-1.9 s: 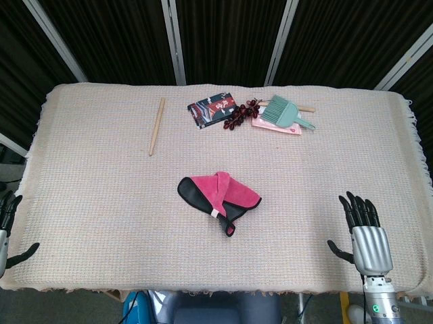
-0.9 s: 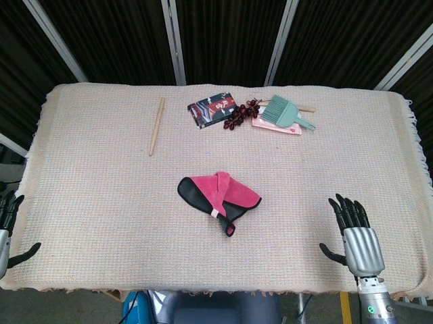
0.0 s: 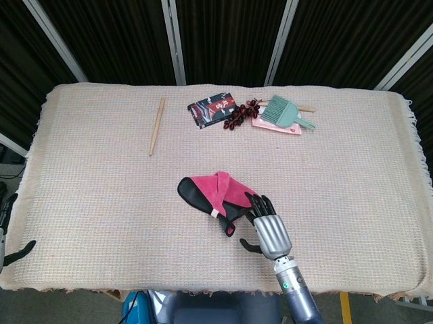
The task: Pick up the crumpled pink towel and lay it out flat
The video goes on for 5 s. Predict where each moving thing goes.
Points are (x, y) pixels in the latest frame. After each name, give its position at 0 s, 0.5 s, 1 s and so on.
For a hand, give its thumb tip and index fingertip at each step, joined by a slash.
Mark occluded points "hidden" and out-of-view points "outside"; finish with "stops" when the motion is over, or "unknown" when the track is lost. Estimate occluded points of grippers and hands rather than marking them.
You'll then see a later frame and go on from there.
pink and black towel: (219, 198) (219, 198) (219, 198) (220, 198) (220, 198) (220, 198) (220, 198) (220, 198) (225, 194) (223, 176) (215, 147)
left robot hand: (35, 242)/(17, 194) (36, 242)/(17, 194) (37, 243)/(20, 196) (38, 244)/(22, 197) (40, 244)/(23, 197) (41, 245)/(24, 197) (41, 245)/(25, 198) (42, 244)/(25, 197) (50, 238)/(33, 191) (69, 225)/(55, 178) (114, 200)/(104, 153)
right robot hand: (241, 240)/(244, 212) (227, 234)/(227, 204) (227, 225)/(231, 188) (235, 222)/(236, 193) (239, 219)/(240, 200) (240, 217)/(241, 210) (240, 217)/(241, 210) (243, 210)/(243, 204) (246, 172)/(243, 166) (237, 126)/(234, 122) (223, 103)/(220, 97)

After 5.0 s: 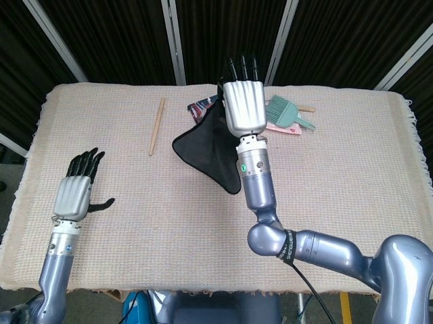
pink and black towel: (215, 147) (213, 148) (214, 148) (215, 148) (215, 149) (216, 147) (218, 135) (228, 118) (231, 130) (224, 156) (219, 173)
left robot hand: (114, 200)/(104, 153) (139, 155)/(133, 122) (158, 151)/(156, 134) (174, 157)/(176, 145) (176, 159)/(177, 145) (177, 154)/(177, 141) (184, 131)/(184, 113) (202, 114)/(202, 93) (205, 135)/(207, 116) (189, 171)/(191, 159) (173, 197)/(175, 189)
right robot hand: (223, 103)/(220, 97) (223, 105)/(220, 99) (228, 106)/(225, 101) (229, 109)/(226, 104) (229, 112)/(227, 107) (237, 112)/(235, 106) (258, 107)/(257, 101) (268, 98)/(268, 91) (269, 123)/(270, 117) (269, 164)/(270, 158) (276, 192)/(277, 186)

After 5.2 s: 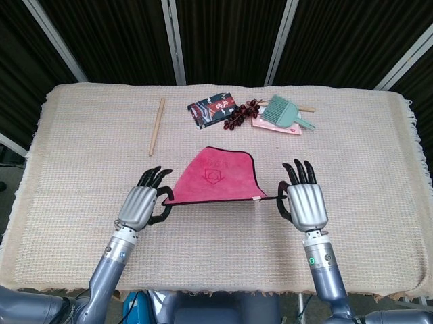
pink and black towel: (218, 179) (220, 192) (219, 199) (223, 205) (225, 210) (224, 214) (217, 209) (211, 204) (209, 191) (211, 170) (217, 143)
left robot hand: (169, 207)/(171, 199) (169, 225)/(171, 218) (169, 233)/(171, 226) (183, 239)/(186, 231) (188, 245)/(192, 238) (184, 251)/(187, 244) (169, 240)/(172, 232) (161, 222)/(163, 215) (167, 184)/(170, 172) (180, 151)/(186, 134) (199, 126)/(204, 108)
right robot hand: (279, 200)/(280, 195) (288, 214)/(290, 209) (288, 221)/(290, 217) (288, 224)/(290, 220) (286, 226)/(288, 221) (285, 231)/(286, 227) (283, 235)/(285, 230) (277, 227)/(278, 223) (263, 188)/(264, 183) (249, 144)/(251, 138) (242, 115)/(243, 108)

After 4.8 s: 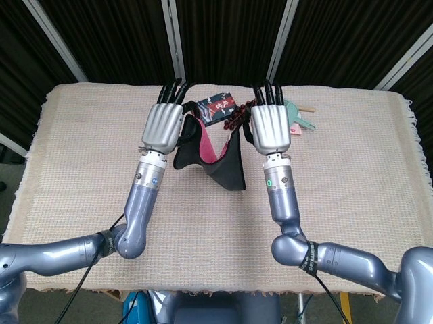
pink and black towel: (214, 156) (221, 123) (221, 139) (223, 158) (227, 163) (230, 169) (231, 179) (226, 190) (223, 198) (222, 206) (224, 212)
left robot hand: (193, 135)/(198, 117) (209, 114)/(214, 93) (211, 139)/(216, 121) (195, 165)/(199, 150) (192, 174)/(197, 158) (196, 182)/(201, 169) (198, 201)/(201, 193) (187, 222)/(191, 215) (182, 236)/(186, 229) (181, 247)/(185, 241) (185, 256)/(189, 250)
right robot hand: (245, 125)/(246, 119) (238, 100)/(239, 92) (242, 122)/(243, 114) (261, 149)/(263, 143) (277, 154)/(279, 148) (287, 161)/(289, 156) (292, 178)/(295, 173) (293, 200)/(296, 196) (294, 217)/(295, 212) (292, 230)/(293, 225) (291, 238)/(292, 233)

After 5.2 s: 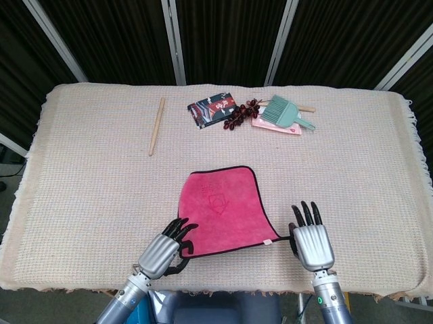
pink and black towel: (225, 213) (227, 216) (231, 217) (234, 218) (237, 219) (238, 221) stops
left robot hand: (187, 260)/(191, 253) (193, 264)/(197, 257) (201, 266)/(204, 259) (205, 269)/(208, 263) (211, 272)/(214, 265) (211, 280)/(218, 263) (204, 277)/(217, 249) (183, 246)/(194, 227) (171, 223)/(183, 208) (178, 222)/(191, 202) (181, 226)/(194, 207)
right robot hand: (292, 240)/(292, 235) (295, 239)/(296, 234) (301, 237)/(302, 232) (307, 235)/(307, 231) (312, 234)/(313, 226) (316, 232)/(314, 209) (317, 232)/(313, 199) (317, 231)/(316, 198) (313, 232)/(313, 199) stops

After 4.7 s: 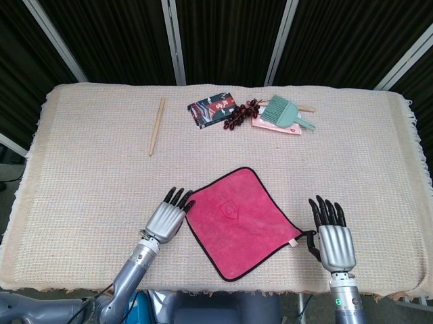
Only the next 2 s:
left robot hand: (181, 223)/(194, 202) (182, 227)/(194, 210) (172, 227)/(185, 208) (169, 230)/(184, 194) (126, 231)/(130, 187)

